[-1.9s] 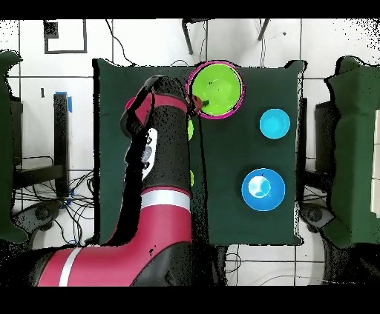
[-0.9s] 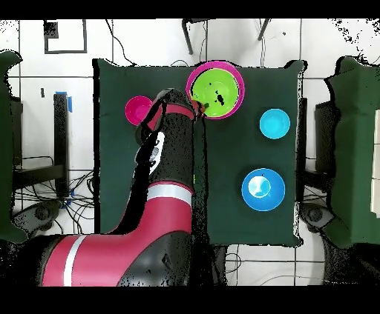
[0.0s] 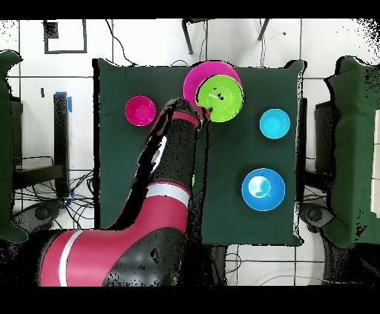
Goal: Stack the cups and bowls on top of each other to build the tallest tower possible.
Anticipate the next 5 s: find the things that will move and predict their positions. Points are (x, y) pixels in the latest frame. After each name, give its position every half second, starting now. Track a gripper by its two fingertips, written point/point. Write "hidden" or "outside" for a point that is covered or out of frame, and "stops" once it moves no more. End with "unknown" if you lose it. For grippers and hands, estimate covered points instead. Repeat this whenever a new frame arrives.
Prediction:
large pink bowl: (213, 90) (213, 91) (214, 93) (216, 97) (216, 97) (216, 97) (217, 96) (218, 96) (219, 95) (219, 94) (214, 93)
gripper: (209, 111)/(209, 111) (210, 112)/(210, 112) (207, 112)/(207, 112) (206, 112)/(206, 112) (205, 111)/(205, 111) (205, 111)/(205, 111) (205, 110)/(205, 110) (206, 109)/(206, 109) (206, 108)/(206, 108) (206, 107)/(206, 107) (204, 108)/(213, 103)

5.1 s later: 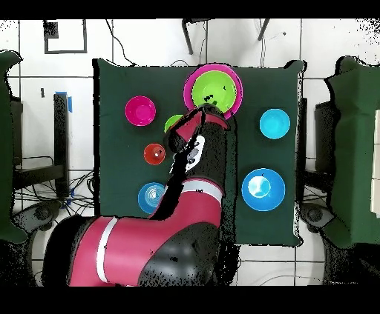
large green bowl: (214, 92) (214, 93) (217, 95) (210, 104) (209, 104) (209, 104) (209, 104) (209, 104) (209, 104) hidden hidden
large pink bowl: (213, 93) (213, 93) (215, 95) (208, 104) stops
gripper: (204, 108)/(212, 103) (203, 108)/(212, 103) (203, 109)/(212, 106) (199, 127)/(210, 125) (193, 134)/(204, 133) (190, 134)/(201, 133) (188, 135)/(200, 134) (186, 133)/(198, 132) (185, 131)/(197, 130) (185, 129)/(197, 129) (212, 132)/(225, 134)

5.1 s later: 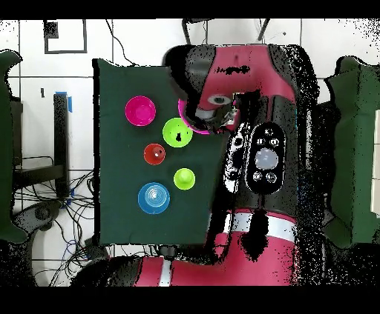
gripper: (218, 132)/(231, 135) (236, 131)/(251, 133) (232, 133)/(246, 136) (224, 132)/(237, 134) (216, 140)/(228, 142) (216, 141)/(229, 142) (220, 134)/(233, 136) (216, 131)/(228, 132) (209, 131)/(221, 131) (205, 131)/(217, 131) (207, 128)/(220, 127)

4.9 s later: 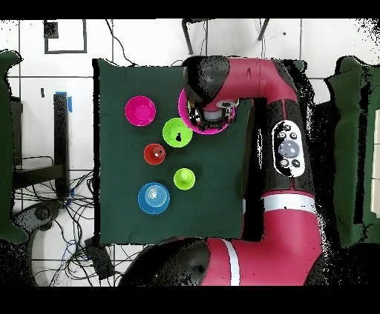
gripper: (206, 129)/(219, 128) (207, 124)/(219, 121) (205, 124)/(216, 118) (200, 122)/(211, 116) (208, 117)/(220, 110) (224, 110)/(236, 103) (237, 111)/(251, 105) (250, 121)/(264, 114) (257, 128)/(272, 121) (253, 139)/(268, 132) (251, 159)/(264, 152)

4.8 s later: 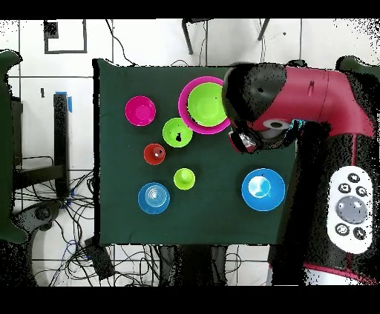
gripper: (251, 150)/(265, 143) (252, 174)/(265, 168) (247, 182)/(259, 176) (244, 191)/(256, 185) (246, 197)/(258, 192) (247, 198)/(258, 193) (243, 202)/(253, 198) (238, 207)/(248, 202) (233, 211)/(243, 207) (233, 210)/(242, 205) (237, 208)/(247, 203)

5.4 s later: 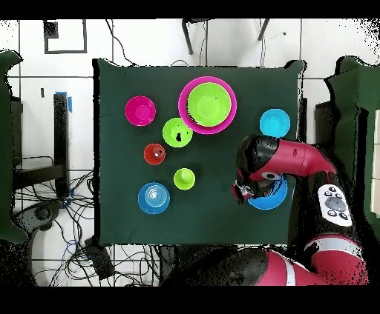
gripper: (242, 203)/(252, 198) (247, 197)/(257, 193) (252, 187)/(262, 183) (251, 187)/(262, 183) (251, 186)/(261, 182) (250, 187)/(260, 182) (250, 189)/(261, 185) (249, 193)/(259, 188) (248, 193)/(258, 188) (247, 193)/(258, 189) (246, 196)/(256, 191)

